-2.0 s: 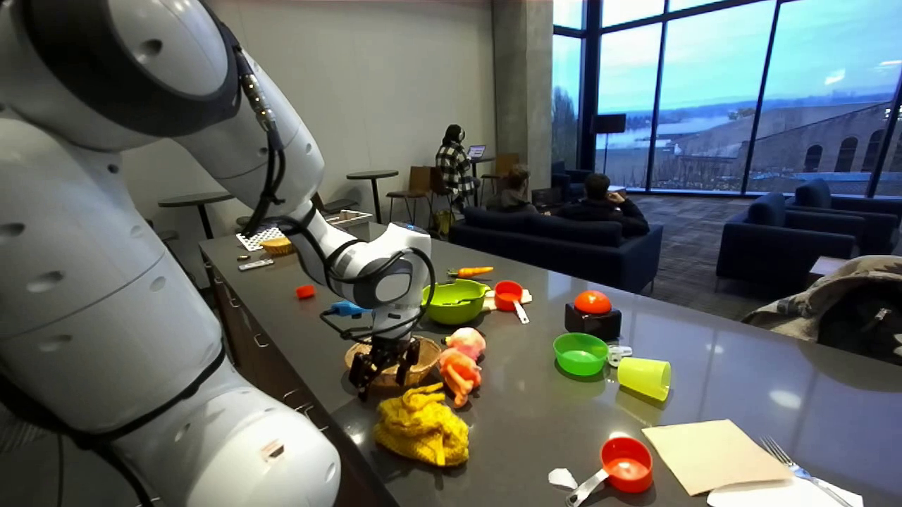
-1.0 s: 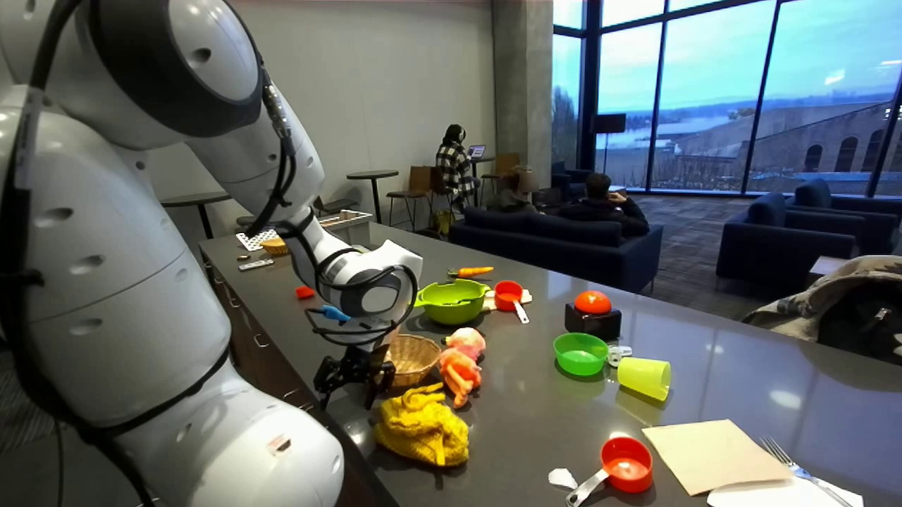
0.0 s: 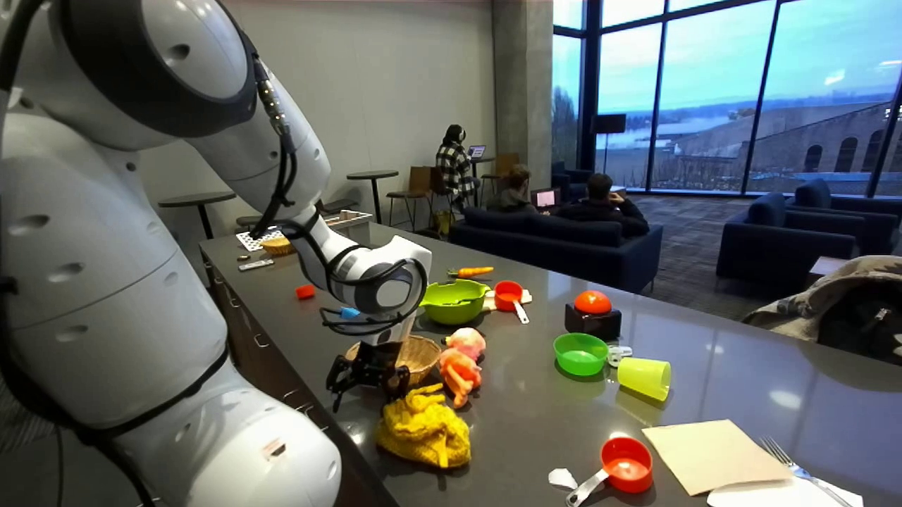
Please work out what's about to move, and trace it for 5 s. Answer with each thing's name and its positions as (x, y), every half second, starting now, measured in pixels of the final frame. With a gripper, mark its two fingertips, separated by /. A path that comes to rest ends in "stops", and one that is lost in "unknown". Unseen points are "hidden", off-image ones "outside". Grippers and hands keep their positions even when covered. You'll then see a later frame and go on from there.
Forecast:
yellow knitted cloth: (424, 428) (443, 440) (459, 448) (470, 452) (478, 456) (487, 460) (497, 463) (512, 463) stops
gripper: (337, 410)/(380, 414) (360, 416)/(404, 425) (377, 432)/(422, 443) (380, 431)/(425, 442) (392, 425)/(438, 434) (398, 432)/(446, 441) (406, 440)/(455, 450) (448, 441)/(498, 442) (474, 443)/(525, 441) (470, 437)/(519, 431) (455, 443)/(501, 432)

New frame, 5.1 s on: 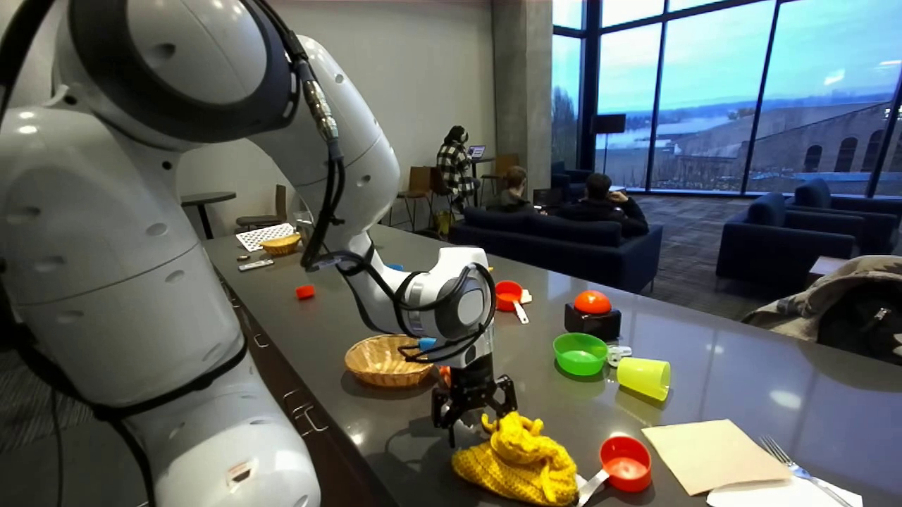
yellow knitted cloth: (516, 462) (516, 461) (516, 461) (516, 461) (516, 461) (516, 461) (515, 461) (515, 463) (516, 466) (547, 474) (576, 477)
red measuring cup with white handle: (620, 466) (620, 466) (620, 466) (620, 466) (620, 466) (620, 466) (620, 466) (620, 466) (620, 466) (619, 462) (643, 468)
gripper: (455, 444)/(499, 433) (447, 424)/(494, 416) (444, 418)/(492, 412) (466, 408)/(517, 409) (471, 426)/(522, 443) (463, 414)/(510, 429) (466, 427)/(511, 439) (487, 433)/(504, 437) (504, 441)/(508, 441) (542, 453)/(546, 454) (584, 467)/(588, 468)

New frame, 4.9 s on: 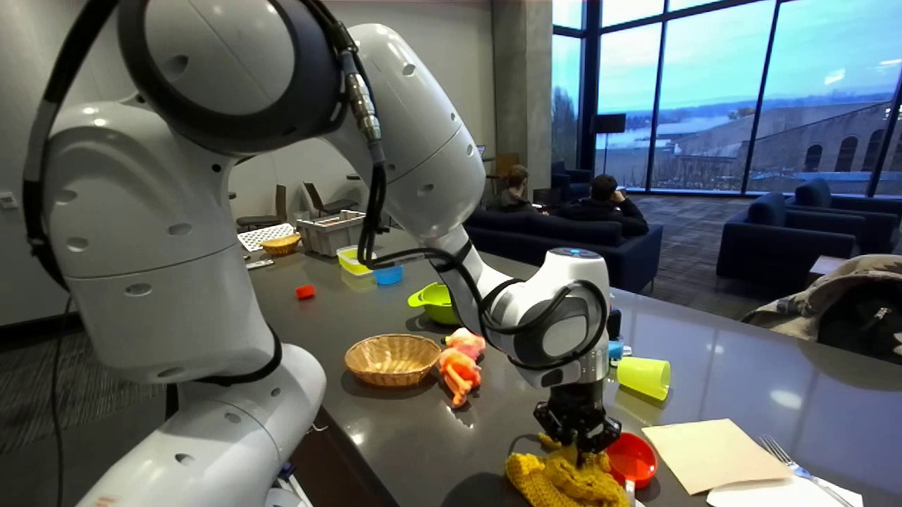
yellow knitted cloth: (568, 477) (597, 477) (636, 481) (669, 483) (691, 482) (676, 473) (658, 456) (638, 434) (620, 411) (606, 396) (596, 389)
red measuring cup with white handle: (629, 463) (681, 479) (742, 492) (791, 501) (817, 504) stops
tan paper napkin: (713, 455) (716, 454) (739, 455) (756, 456) (757, 455) (749, 444) (735, 432) (716, 419) (708, 413) stops
small green bowl: hidden (581, 353) (581, 353) (581, 353) (581, 353) (581, 353) (580, 353) (580, 353) (571, 348) (558, 338) (552, 333)
metal fork: (803, 473) (803, 473) (816, 471) (826, 469) stops
white paper napkin: (784, 496) (784, 496) (799, 493) (810, 490) stops
gripper: (573, 464)/(577, 465) (627, 477)/(631, 479) (688, 488)/(693, 489) (735, 490)/(741, 491) (746, 483)/(752, 485) (685, 450)/(689, 452) (632, 403)/(636, 403) (602, 381)/(605, 382) (586, 363)/(589, 363) (563, 352)/(565, 352) (539, 362)/(542, 362)

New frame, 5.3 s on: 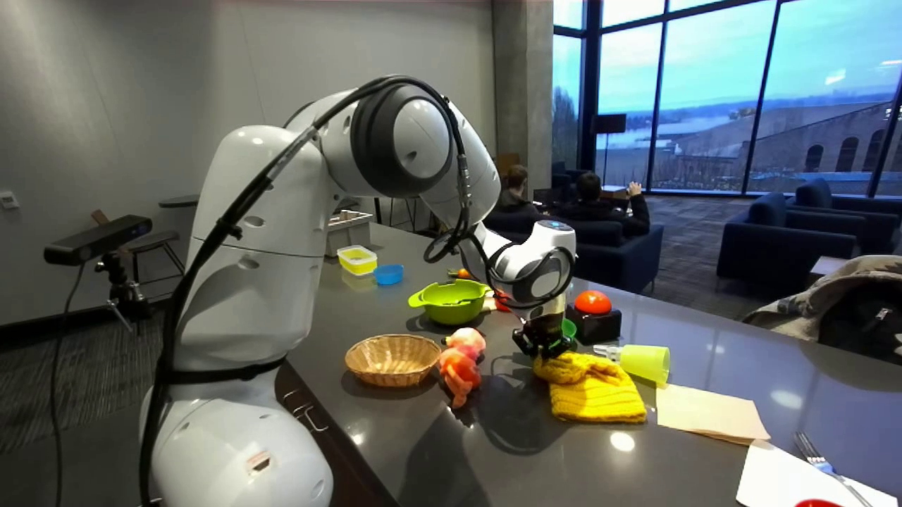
yellow knitted cloth: (593, 389) (602, 401) (603, 409) (601, 414) (594, 423) (575, 443) (548, 471) (526, 491) (514, 493) (512, 490) (516, 483)
gripper: (536, 368)/(539, 369) (544, 392)/(547, 393) (542, 406)/(545, 408) (538, 412)/(540, 414) (528, 422)/(530, 425) (505, 451)/(508, 454) (483, 473)/(485, 477) (460, 486)/(461, 490) (443, 499)/(443, 504) outside outside

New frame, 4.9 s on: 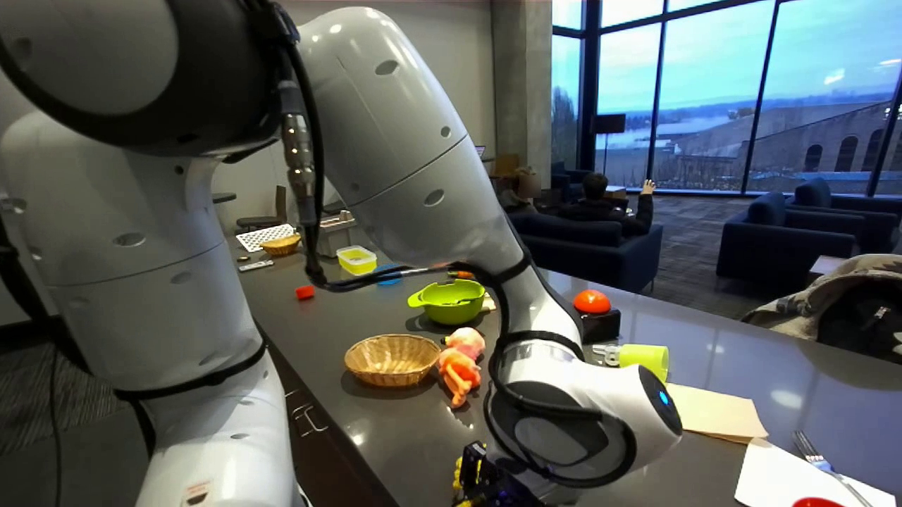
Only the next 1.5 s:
yellow knitted cloth: (514, 486) (528, 464) (537, 459) (548, 447)
gripper: outside (513, 488)/(516, 491) (530, 475)/(534, 477) (549, 433)/(553, 434)

